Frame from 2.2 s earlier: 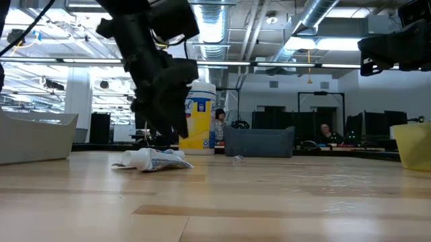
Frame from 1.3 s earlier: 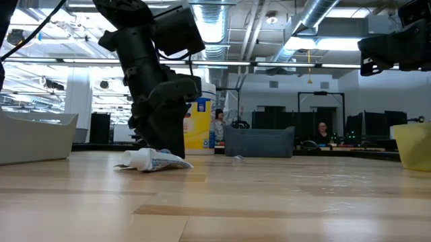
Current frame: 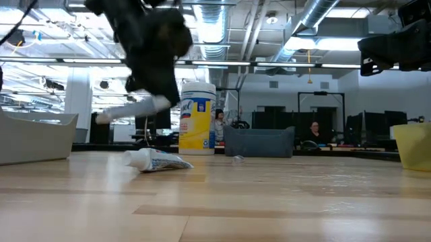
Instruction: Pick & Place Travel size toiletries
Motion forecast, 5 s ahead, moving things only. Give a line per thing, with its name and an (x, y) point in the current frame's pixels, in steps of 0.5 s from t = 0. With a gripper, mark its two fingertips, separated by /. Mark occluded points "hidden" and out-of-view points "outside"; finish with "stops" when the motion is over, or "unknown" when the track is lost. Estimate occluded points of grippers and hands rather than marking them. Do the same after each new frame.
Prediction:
white toothpaste tube with red end: (133, 110) (34, 157) (32, 157) (32, 157) (32, 157) (45, 157) (58, 157) (66, 157) (66, 157) (66, 157) (47, 157)
robot's left gripper: (176, 109)/(178, 107) (129, 55)/(129, 55) (116, 79)/(111, 72) (71, 150)/(11, 151) (55, 171)/outside (43, 173)/(27, 174) (42, 173)/(42, 173) (144, 99)/(144, 99) (132, 110)/(142, 112) (115, 132)/(124, 138) (76, 149)/(85, 156)

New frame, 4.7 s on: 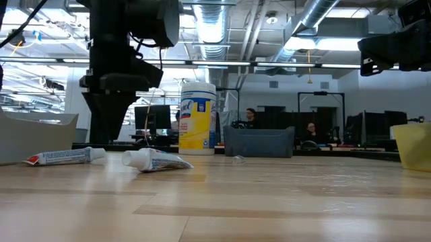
white toothpaste tube with red end: (66, 157) (34, 157) (34, 157) (34, 157) (34, 157) (34, 157) (51, 154) (76, 135) (71, 99) hidden hidden
robot's left gripper: (108, 135)/(117, 141) (72, 154)/(82, 161) (85, 157)/(78, 153) (74, 152)/(14, 159) (64, 157)/outside (55, 172)/outside (40, 173)/(18, 176) (103, 142)/(92, 145) (75, 107)/(70, 110) (59, 88)/(54, 91) (109, 85)/(107, 77)

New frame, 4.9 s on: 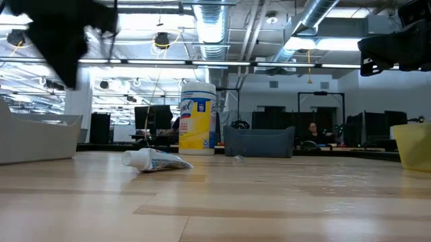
white toothpaste tube with blue print: (155, 160) (155, 160) (155, 160) (157, 160) (159, 160) (143, 120) (100, 76) (39, 84) (5, 102) hidden hidden
robot's left gripper: (76, 92)/(69, 91) (163, 100)/(167, 92) (164, 120)/(178, 117) (150, 162)/(165, 167) (147, 173)/(156, 176) (147, 153)/(150, 154) (104, 64)/(106, 63) (10, 95)/(10, 94) outside (42, 61)/(32, 44) outside

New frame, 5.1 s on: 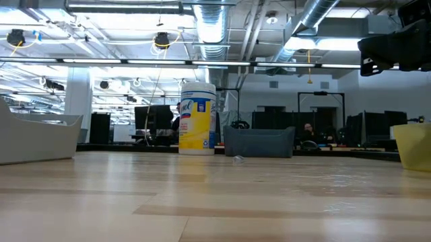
robot's left gripper: outside outside outside outside outside (27, 3)/outside (27, 2)/outside outside stops

